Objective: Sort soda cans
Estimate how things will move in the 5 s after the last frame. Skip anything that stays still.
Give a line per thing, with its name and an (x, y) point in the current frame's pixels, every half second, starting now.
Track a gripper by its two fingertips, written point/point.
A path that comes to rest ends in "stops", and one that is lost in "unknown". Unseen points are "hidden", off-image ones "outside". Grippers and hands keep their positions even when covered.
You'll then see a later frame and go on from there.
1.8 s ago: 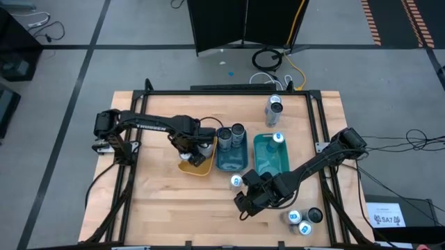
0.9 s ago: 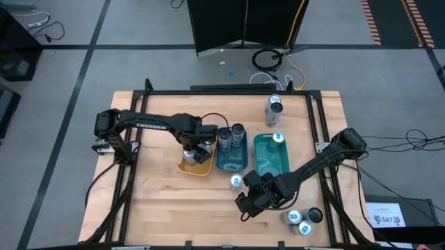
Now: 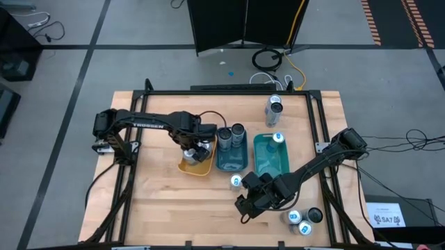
robot's left gripper: (185, 146)/(196, 156) (182, 143)/(194, 152) (178, 151)/(190, 161) (178, 170)/(187, 184) (181, 176)/(189, 191) (183, 174)/(187, 192) (183, 169)/(186, 187) (183, 170)/(184, 188) (176, 167)/(176, 184) stops
robot's right gripper: (238, 197)/(248, 187) (238, 197)/(248, 187) (236, 198)/(247, 188) (236, 198)/(246, 189) (226, 194)/(237, 185) (221, 193)/(232, 185) (239, 183)/(253, 176) (230, 185)/(243, 175) (224, 183)/(237, 173) (224, 184)/(238, 176) (222, 187)/(236, 179)

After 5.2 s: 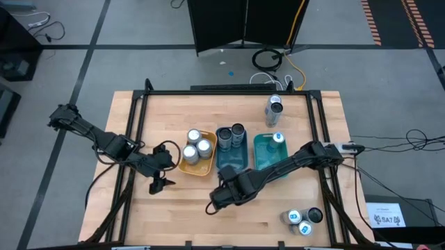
robot's left gripper: (176, 167)/(176, 183) (176, 167)/(176, 183) (177, 165)/(177, 182) (178, 161)/(179, 177) (182, 156)/(184, 172) (184, 154)/(187, 170) stops
robot's right gripper: (222, 189)/(235, 181) (225, 187)/(234, 182) (244, 171)/(255, 167) (264, 159)/(274, 155) (267, 138)/(274, 129) (266, 132)/(272, 123) (264, 138)/(269, 130) (261, 144)/(266, 135) (261, 142)/(267, 133) (261, 136)/(268, 124) (284, 122)/(296, 113)

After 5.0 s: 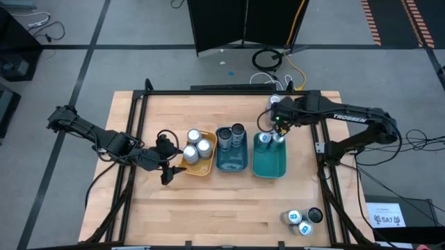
black-topped can: (274, 115) (274, 115) (274, 115) (274, 115) (279, 114) (261, 132) (244, 152) (233, 150) hidden hidden hidden
robot's right gripper: (284, 122)/(296, 113) (275, 117)/(288, 112) (271, 114)/(283, 108) (269, 112)/(279, 107) (278, 110)/(287, 106) (277, 112)/(284, 107) (250, 145)/(255, 137) (232, 149)/(239, 139) (221, 150)/(229, 141) (218, 152)/(227, 143) (218, 152)/(227, 142)

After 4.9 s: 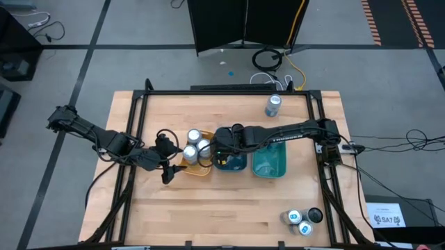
robot's left gripper: (183, 151)/(187, 167) (183, 151)/(187, 167) (184, 152)/(187, 168) (174, 144)/(182, 156) (166, 147)/(176, 158) (167, 153)/(177, 164) (175, 160)/(185, 171) (173, 161)/(183, 172) (183, 165)/(191, 177) (195, 174)/(200, 189) (205, 172)/(209, 188)
robot's right gripper: (218, 152)/(227, 142) (218, 149)/(227, 138) (235, 144)/(245, 134) (262, 155)/(274, 145) (275, 168)/(288, 161) (279, 177)/(293, 172) (280, 180)/(294, 174) (280, 180)/(294, 174) (280, 180)/(294, 174) (278, 182)/(292, 176) (276, 184)/(290, 178)

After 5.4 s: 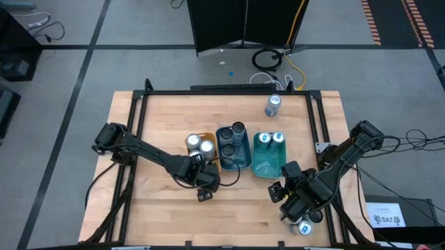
silver soda can: (197, 160) hidden hidden hidden (191, 152) stops
yellow tray: (203, 156) (203, 156) (202, 155) (201, 152) (199, 149) stops
silver soda can: (195, 144) (194, 143) (194, 143) (192, 141) (190, 137) stops
robot's left gripper: (206, 172)/(210, 185) (207, 174)/(209, 181) (208, 174)/(209, 176) (207, 169)/(207, 170) (202, 166)/(202, 167) (198, 169)/(199, 169) (198, 172)/(198, 173) (198, 170)/(199, 176) (196, 166)/(198, 172) (190, 171)/(192, 178) (187, 176)/(189, 184)
robot's right gripper: (276, 184)/(290, 178) (276, 184)/(290, 178) (276, 184)/(290, 178) (276, 183)/(290, 177) (277, 182)/(291, 176) (277, 182)/(291, 176) (277, 183)/(291, 177) (275, 182)/(288, 176) (262, 186)/(272, 174) (249, 181)/(252, 171) (246, 172)/(247, 164)

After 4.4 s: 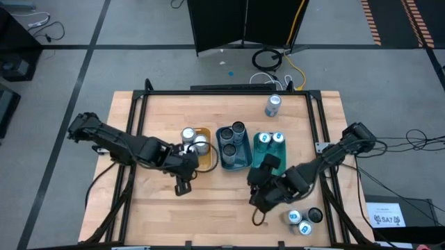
robot's left gripper: (192, 170)/(193, 178) (188, 174)/(190, 181) (183, 185)/(185, 192) (179, 185)/(181, 193) (179, 185)/(181, 192) (179, 185)/(181, 192) (179, 185)/(181, 192) (178, 180)/(180, 188) (181, 167)/(184, 174) (185, 159)/(186, 166) (186, 159)/(188, 166)
robot's right gripper: (248, 182)/(253, 170) (247, 173)/(248, 165) (242, 170)/(243, 162) (240, 171)/(241, 165) (235, 169)/(235, 168) (231, 168)/(231, 167) (230, 168)/(231, 167) (233, 167)/(234, 162) (252, 171)/(254, 166) (254, 196)/(257, 192) (249, 191)/(254, 187)

